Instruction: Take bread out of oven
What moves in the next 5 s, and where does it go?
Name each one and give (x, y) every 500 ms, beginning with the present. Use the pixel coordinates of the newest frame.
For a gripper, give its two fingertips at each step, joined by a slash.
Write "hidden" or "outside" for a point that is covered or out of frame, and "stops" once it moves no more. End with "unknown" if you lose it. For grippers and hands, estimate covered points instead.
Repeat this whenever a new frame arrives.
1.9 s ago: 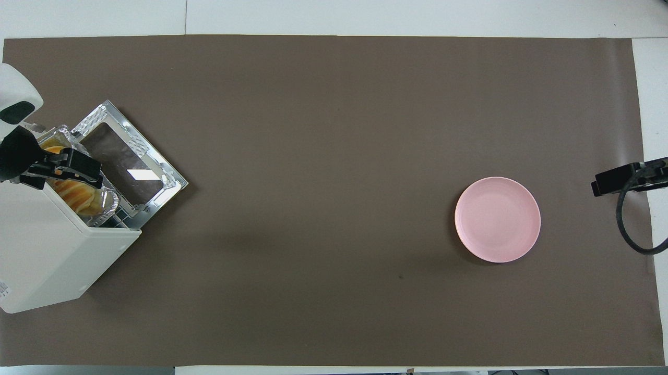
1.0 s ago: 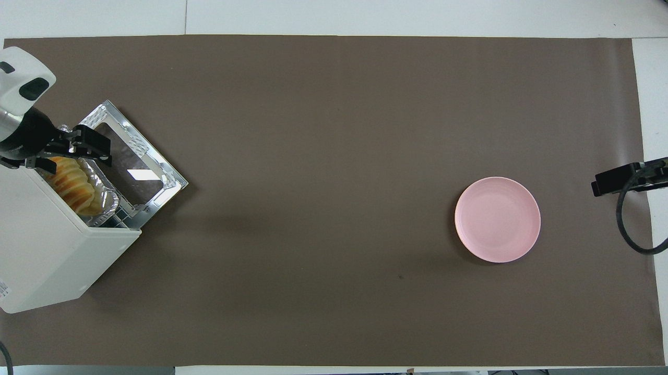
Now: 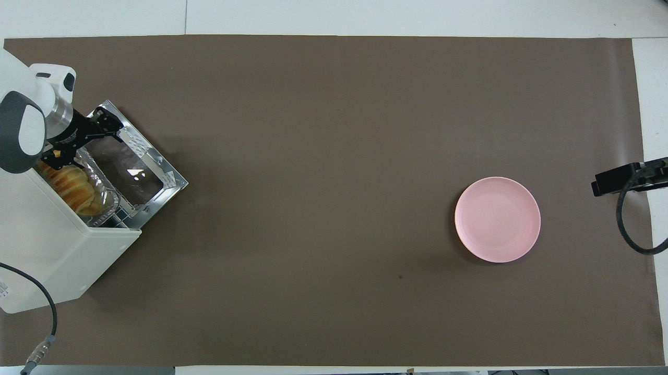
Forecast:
foil tray: (73, 180) (82, 177) (131, 159) (227, 167) (305, 184) stops
golden ridged bread loaf: (69, 181) (78, 177) (128, 156) (224, 160) hidden (307, 177) stops
robot's left gripper: (114, 136)/(79, 161) (113, 157)/(94, 168) (134, 148)/(133, 148) (267, 158)/(267, 158) (333, 178)/(332, 178) (308, 153)/(283, 158) (138, 146)/(88, 160) (83, 181)/(28, 194) (90, 189)/(35, 196) (93, 189)/(37, 196) (95, 197)/(40, 203)
robot's right gripper: (659, 181)/(599, 189) (659, 181)/(599, 189) (659, 181)/(599, 189) (659, 181)/(599, 189) (659, 181)/(599, 189) (664, 183)/(603, 189) (663, 183)/(603, 190) (628, 171)/(570, 178) (467, 165)/(419, 161) (387, 169)/(346, 160) (362, 162)/(325, 153)

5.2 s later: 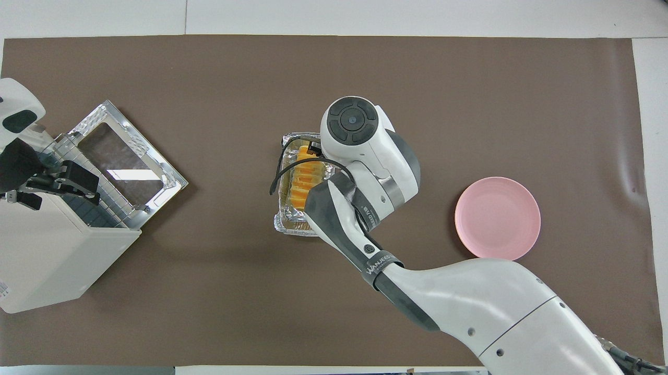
foil tray: (308, 184) (308, 184) (310, 180) (339, 157) (425, 115) (467, 109) (477, 107) (478, 107) (478, 107) (479, 107) (485, 108)
golden ridged bread loaf: (307, 177) (307, 177) (310, 173) (339, 150) (420, 110) (459, 105) (467, 103) (469, 103) (469, 103) (472, 103) (476, 104)
robot's right gripper: (361, 163)/(325, 154) (356, 169)/(329, 163) (342, 164)/(341, 164) (362, 137)/(362, 137) (458, 95)/(457, 95) (495, 86)/(494, 86) (495, 84)/(494, 84) (515, 79)/(485, 80) (489, 84)/(452, 88) (484, 96)/(449, 99) (493, 92)/(457, 94)

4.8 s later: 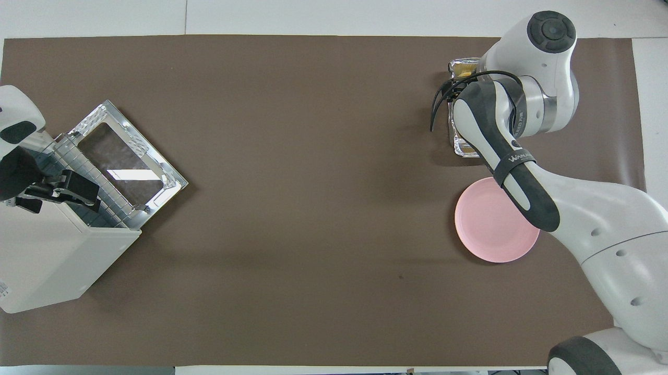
golden ridged bread loaf: (474, 103) (478, 104) (478, 104) (478, 104) (478, 104) (478, 104) (480, 104) (503, 105) (520, 166) (502, 214) (491, 216)
robot's right gripper: (486, 94)/(451, 97) (500, 91)/(464, 94) (502, 91)/(465, 93) (498, 94)/(463, 96) (509, 91)/(473, 93) (499, 97)/(467, 99) (487, 98)/(480, 99) (508, 100)/(504, 100) (522, 165)/(517, 165) (504, 214)/(500, 214) (494, 210)/(490, 210)

